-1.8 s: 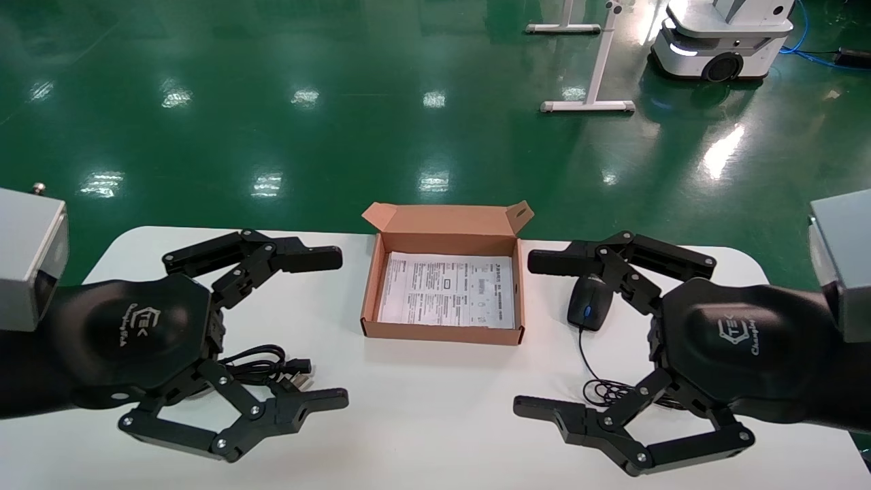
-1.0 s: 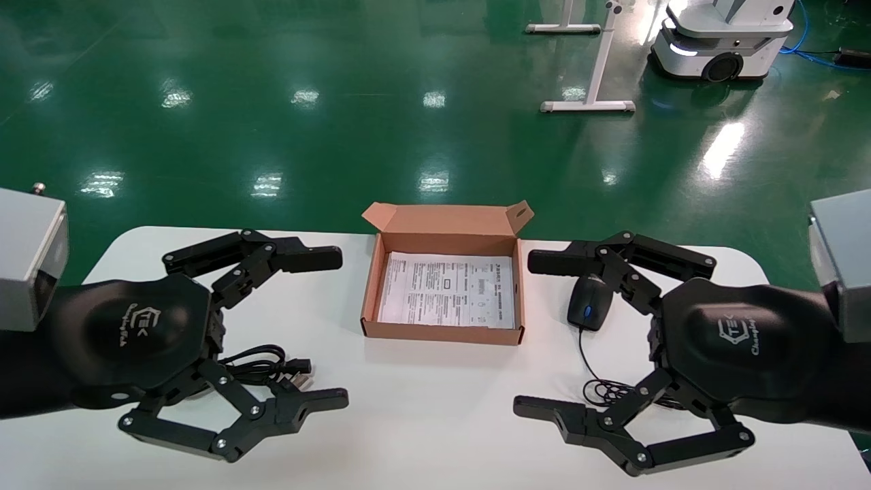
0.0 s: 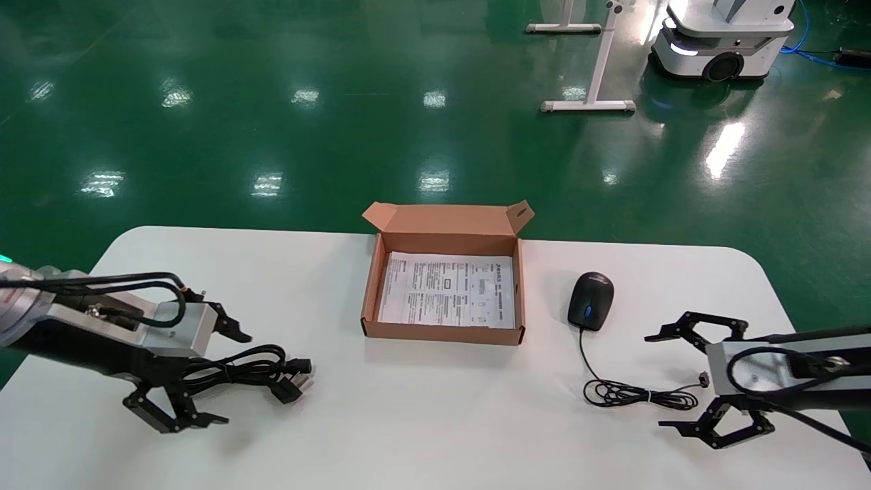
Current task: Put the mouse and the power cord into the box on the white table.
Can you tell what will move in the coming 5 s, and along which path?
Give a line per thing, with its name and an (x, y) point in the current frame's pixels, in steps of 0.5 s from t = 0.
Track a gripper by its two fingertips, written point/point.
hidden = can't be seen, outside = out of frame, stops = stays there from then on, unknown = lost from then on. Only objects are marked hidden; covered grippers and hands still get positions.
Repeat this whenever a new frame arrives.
black wired mouse: (602, 325) (602, 325) (602, 325) (600, 323) (596, 317) (592, 289) (569, 249) (512, 232) (455, 216) (437, 262) (434, 298)
black bundled power cord: (248, 374) (248, 374) (248, 374) (247, 377) (245, 381) (235, 330) (233, 221) (258, 158) (282, 94) (286, 82) (292, 95)
robot's left gripper: (253, 390)/(268, 328) (229, 382)/(244, 326) (222, 395)/(238, 339) (230, 387)/(242, 342) (239, 375)/(245, 353) (242, 329)/(243, 323) (241, 121)/(240, 118) (276, 9)/(275, 5) (274, 41)/(273, 37) (280, 47)/(279, 43) (267, 51)/(266, 47)
robot's right gripper: (656, 399)/(649, 334) (646, 401)/(636, 341) (639, 402)/(632, 344) (635, 395)/(630, 349) (629, 383)/(626, 361) (629, 333)/(628, 326) (586, 145)/(587, 140) (489, 166)/(490, 161) (479, 164)/(479, 159) (466, 241)/(466, 237) (436, 267)/(435, 263)

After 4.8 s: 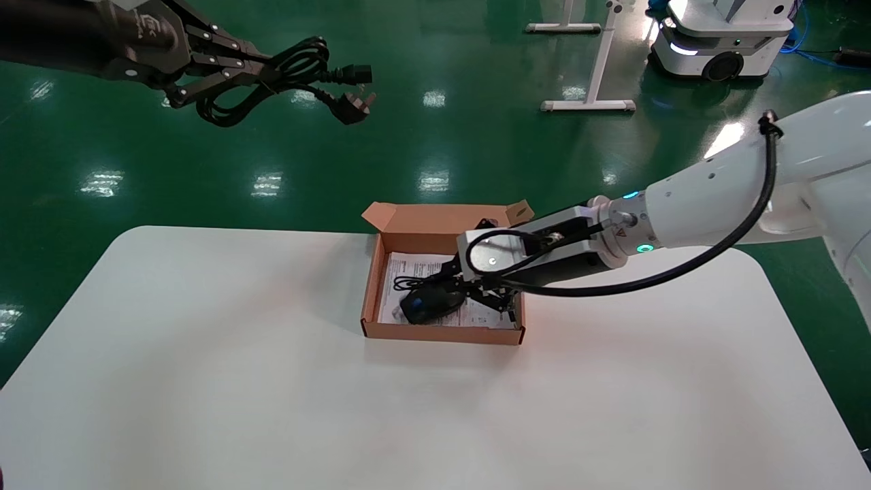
black wired mouse: (431, 299) (438, 297) (444, 294) stops
black bundled power cord: (286, 83) (302, 113) (319, 143) (372, 188) (447, 264) (441, 247) (441, 268) stops
robot's left gripper: (272, 49)/(271, 45) (264, 60)/(263, 56) (301, 104)/(300, 101) (380, 166)/(380, 163) (444, 234)/(444, 231) (439, 222)/(439, 219) (450, 231)/(447, 218) (451, 239)/(437, 205) (419, 249)/(397, 193) (365, 292)/(348, 210) (330, 358)/(322, 249)
robot's right gripper: (444, 267)/(443, 263) (431, 265)/(431, 261) (432, 266)/(430, 257) (496, 211)/(496, 183) (596, 222)/(600, 170) (616, 243)/(621, 183) (599, 243)/(607, 182) (569, 246)/(586, 182) (553, 261)/(574, 191) (548, 308)/(566, 223) (551, 379)/(560, 268)

